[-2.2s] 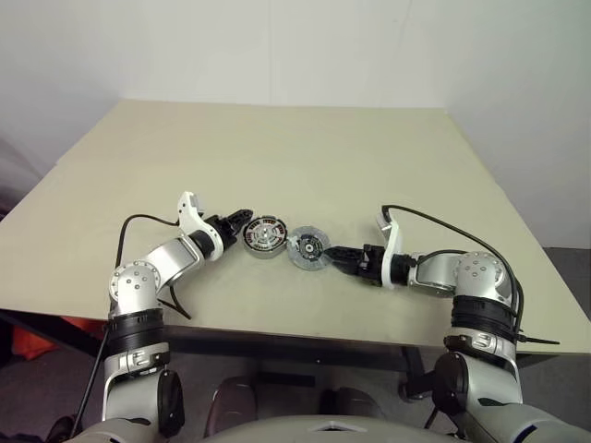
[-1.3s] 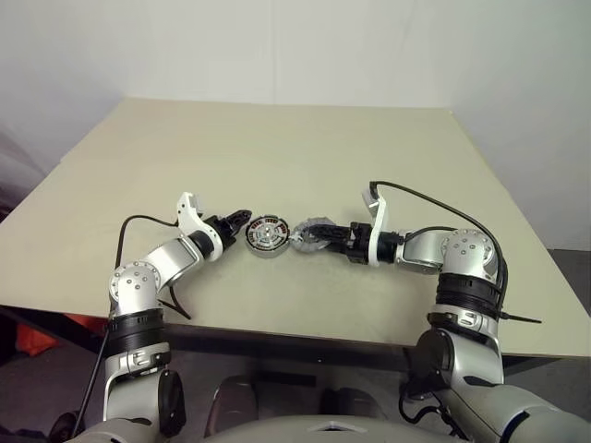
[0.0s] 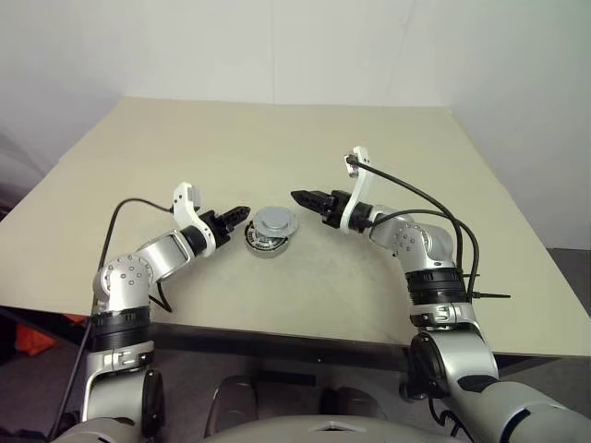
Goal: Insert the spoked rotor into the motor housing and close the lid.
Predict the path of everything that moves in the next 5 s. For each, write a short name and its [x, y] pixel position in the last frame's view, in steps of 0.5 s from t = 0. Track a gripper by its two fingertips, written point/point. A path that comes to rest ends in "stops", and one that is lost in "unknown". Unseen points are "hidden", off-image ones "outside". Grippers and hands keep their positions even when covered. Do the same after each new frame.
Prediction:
round grey lid: [275, 221] [272, 221] [268, 222] [264, 223] stops
left gripper: [248, 208]/[249, 209] [236, 206]/[243, 207] [223, 207]/[233, 209] [209, 208]/[223, 210] [212, 209]/[226, 212] [212, 210]/[227, 212] [212, 209]/[227, 211] [211, 208]/[225, 211] [207, 207]/[222, 209] stops
right gripper: [290, 193]/[295, 196] [277, 199]/[287, 196] [262, 211]/[278, 199] [248, 223]/[270, 203] [246, 224]/[269, 204] [247, 226]/[269, 205] [248, 228]/[269, 206] stops

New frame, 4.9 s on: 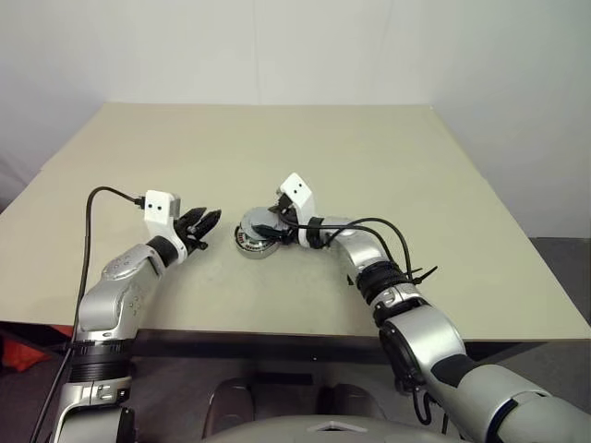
round grey lid: [262, 223] [259, 229] [255, 236] [257, 237] stops
left gripper: [206, 208]/[222, 210] [200, 221]/[214, 224] [197, 231]/[211, 233] [197, 231]/[211, 233] [198, 231]/[212, 233] [247, 210]/[253, 209] [263, 210]/[268, 210] [261, 230]/[261, 233] [254, 234]/[253, 237] stops
right gripper: [251, 226]/[267, 209] [248, 233]/[264, 213] [245, 243]/[257, 219] [247, 243]/[259, 219] [248, 245]/[259, 221] [248, 245]/[259, 221] [248, 245]/[259, 221] [248, 244]/[260, 221] [248, 244]/[261, 221] stops

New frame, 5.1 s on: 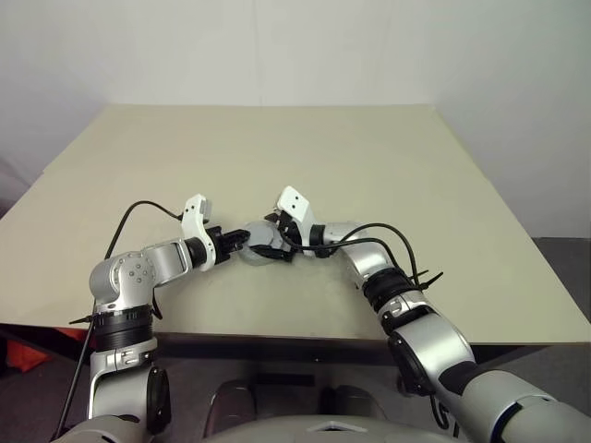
round grey motor housing: [260, 245] [261, 245] [262, 245] [262, 245] [258, 244] [256, 241] [256, 233] [265, 221] [273, 203] [266, 179] [258, 168]
round grey lid: [260, 240] [261, 239] [262, 239] [262, 239] [257, 238] [255, 236] [254, 228] [262, 217] [271, 198] [264, 171] [255, 161]
left gripper: [249, 232]/[248, 235] [249, 232]/[248, 235] [249, 232]/[248, 236] [248, 233]/[248, 236] [238, 234]/[237, 237] [233, 235]/[233, 239] [231, 234]/[232, 238] [230, 225]/[231, 228] [227, 216]/[226, 221] [213, 191]/[211, 203] [210, 170]/[212, 190]
right gripper: [248, 247]/[264, 217] [272, 228]/[282, 216] [287, 220]/[296, 225] [281, 236]/[296, 249] [256, 229]/[272, 246] [245, 221]/[260, 239] [253, 218]/[262, 231] [262, 205]/[269, 220] [273, 185]/[277, 205] [269, 159]/[271, 182] [262, 149]/[263, 173]

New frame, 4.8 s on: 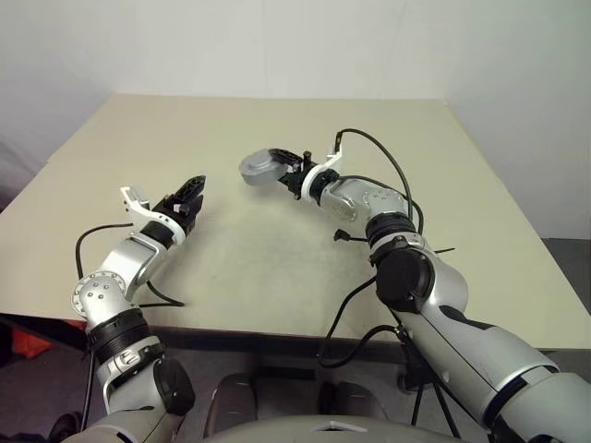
round grey motor housing: [264, 170] [248, 166] [248, 167] [248, 169] [248, 172] [246, 176] [249, 177] [248, 177] [246, 178] [244, 177] [235, 176]
round grey lid: [261, 162] [246, 159] [247, 160] [246, 161] [246, 164] [244, 169] [247, 171] [246, 171] [244, 171] [242, 170] [234, 169]
left gripper: [205, 176]/[202, 195] [218, 162]/[226, 184] [226, 161]/[235, 186] [226, 163]/[233, 189] [227, 161]/[236, 191] [227, 159]/[239, 193] [238, 152]/[249, 188] [244, 159]/[249, 187] [243, 163]/[247, 189] [243, 163]/[246, 188] [235, 163]/[237, 188]
right gripper: [268, 151]/[268, 174] [253, 146]/[255, 170] [252, 147]/[257, 171] [251, 149]/[256, 172] [250, 152]/[256, 175] [248, 156]/[254, 178] [252, 158]/[257, 179] [251, 158]/[255, 180] [248, 159]/[253, 180] [248, 157]/[252, 178] [258, 150]/[267, 175]

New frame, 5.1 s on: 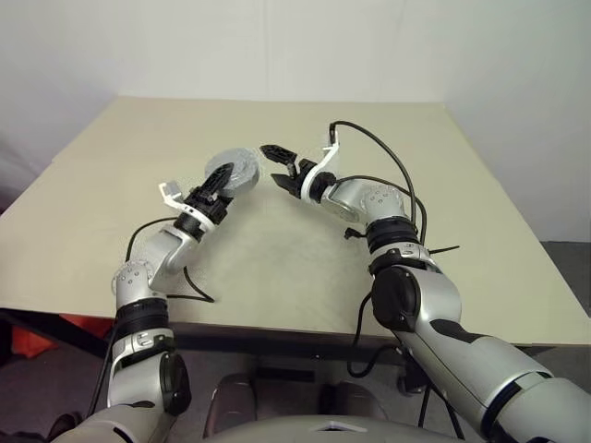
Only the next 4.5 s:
round grey motor housing: [233, 175] [213, 188] [193, 201] [179, 211] [180, 215] [187, 214] stops
round grey lid: [232, 169] [212, 183] [192, 197] [178, 207] [179, 210] [186, 209] stops
left gripper: [233, 163]/[235, 188] [212, 176]/[217, 198] [192, 189]/[199, 208] [177, 198]/[186, 218] [182, 215]/[190, 244] [217, 229]/[221, 248] [242, 216]/[249, 217] [242, 211]/[256, 216] [242, 207]/[262, 215] [242, 206]/[265, 216]
right gripper: [260, 148]/[271, 174] [263, 152]/[274, 178] [265, 155]/[277, 182] [267, 158]/[279, 185] [267, 161]/[280, 187] [278, 167]/[288, 185] [301, 182]/[307, 184] [317, 205]/[323, 198] [333, 228]/[340, 211] [339, 237]/[346, 217]

